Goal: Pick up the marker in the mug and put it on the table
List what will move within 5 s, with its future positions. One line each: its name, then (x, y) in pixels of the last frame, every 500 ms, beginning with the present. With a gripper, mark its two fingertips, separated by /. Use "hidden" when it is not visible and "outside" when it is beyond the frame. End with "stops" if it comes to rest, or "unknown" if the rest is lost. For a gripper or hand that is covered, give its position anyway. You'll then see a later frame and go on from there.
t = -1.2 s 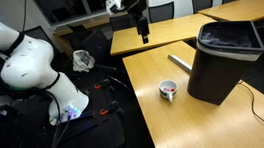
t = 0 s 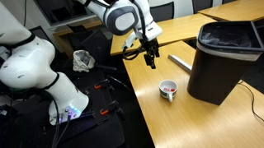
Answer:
red and white marker: (168, 90) (168, 90) (168, 90) (168, 90) (168, 90) (169, 90) (170, 88) (172, 84) (162, 79) (152, 74) (149, 76)
gripper: (154, 67)/(158, 57) (158, 77)/(166, 68) (157, 80)/(167, 73) (157, 81)/(167, 74) (162, 86)/(168, 83) (168, 89)/(172, 87) (171, 90)/(173, 89) (174, 85)/(175, 84) (163, 80)/(165, 79) (151, 73)/(152, 71) (151, 78)/(151, 76)

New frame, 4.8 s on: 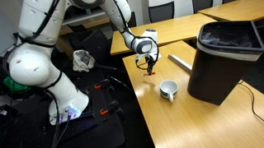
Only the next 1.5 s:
gripper: (150, 75)/(151, 74) (152, 79)/(152, 76) (156, 75)/(156, 70) (158, 69)/(159, 63)

